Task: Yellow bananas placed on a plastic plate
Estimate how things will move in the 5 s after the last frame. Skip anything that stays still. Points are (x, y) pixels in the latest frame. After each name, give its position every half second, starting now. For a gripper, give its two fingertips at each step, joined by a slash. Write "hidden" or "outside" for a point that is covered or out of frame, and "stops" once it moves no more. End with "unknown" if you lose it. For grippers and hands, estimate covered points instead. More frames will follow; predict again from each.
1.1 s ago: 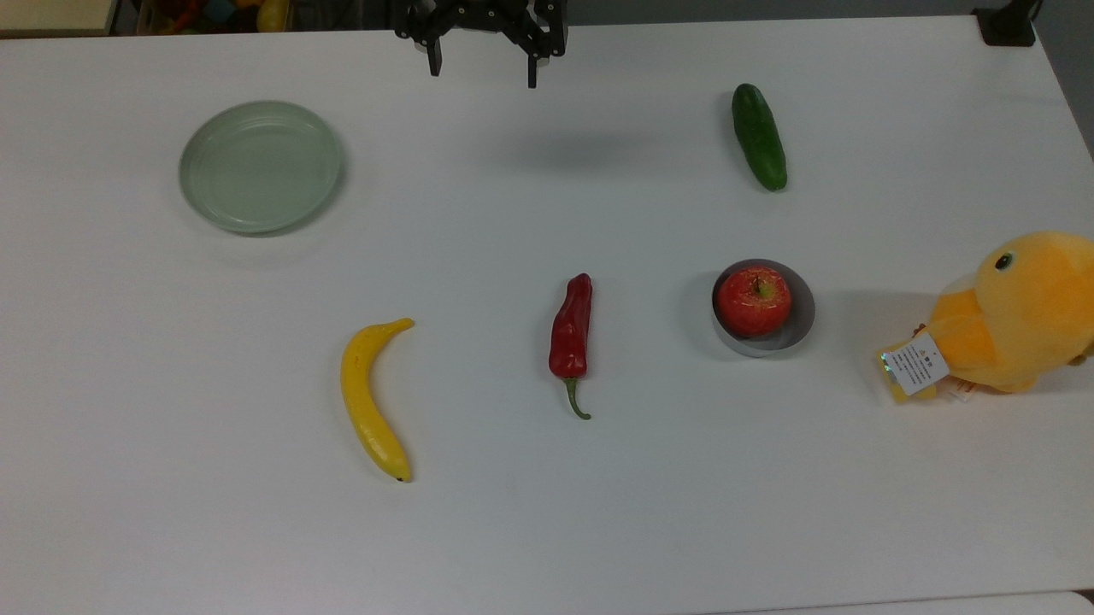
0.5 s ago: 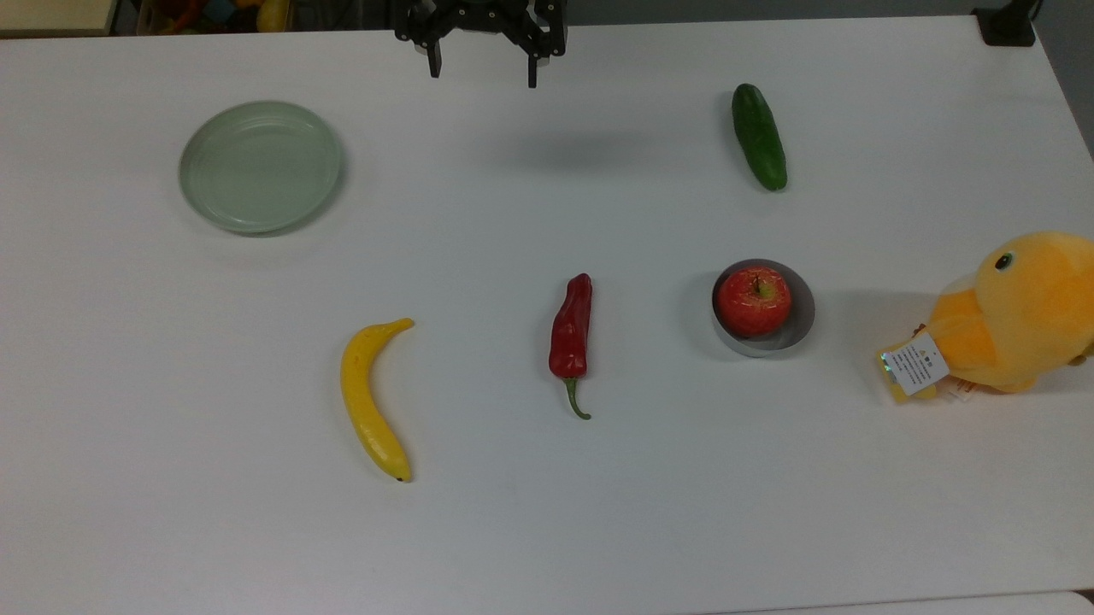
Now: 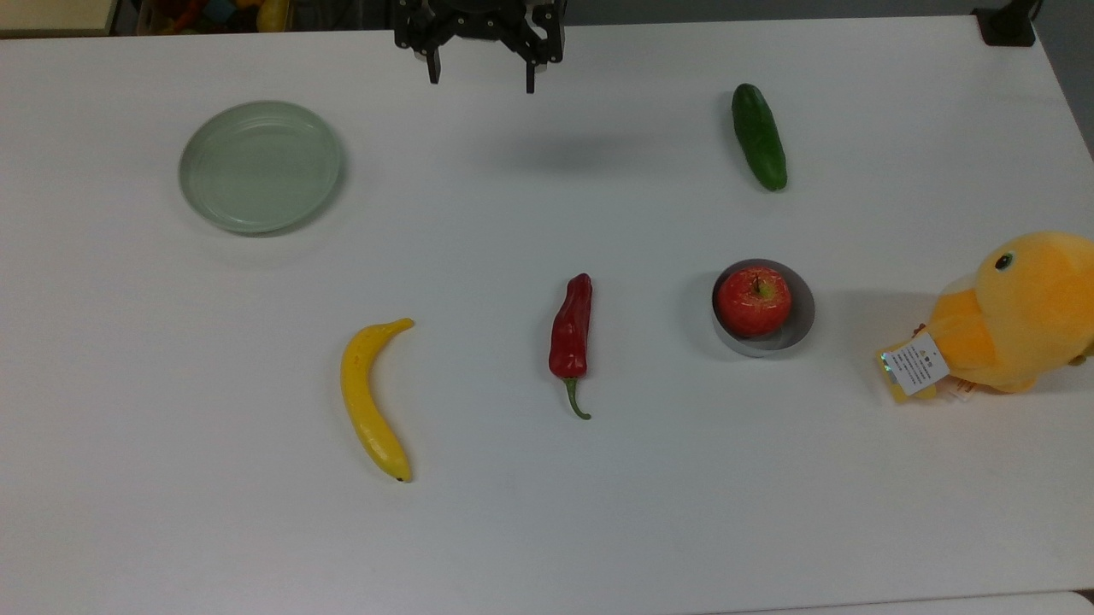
yellow banana: (367, 398) (367, 398) (367, 398) (367, 398) (366, 397) (358, 392) (337, 351) (306, 250) (270, 199) (252, 182) (254, 173)
gripper: (439, 78)/(526, 87) (385, 157)/(472, 163) (308, 265)/(390, 277) (302, 341)/(380, 352) (328, 365)/(372, 371) (335, 368)/(361, 372) (313, 322)/(340, 325) (277, 219)/(304, 222) (233, 159)/(260, 162) (213, 143)/(240, 146) (193, 128)/(253, 135)

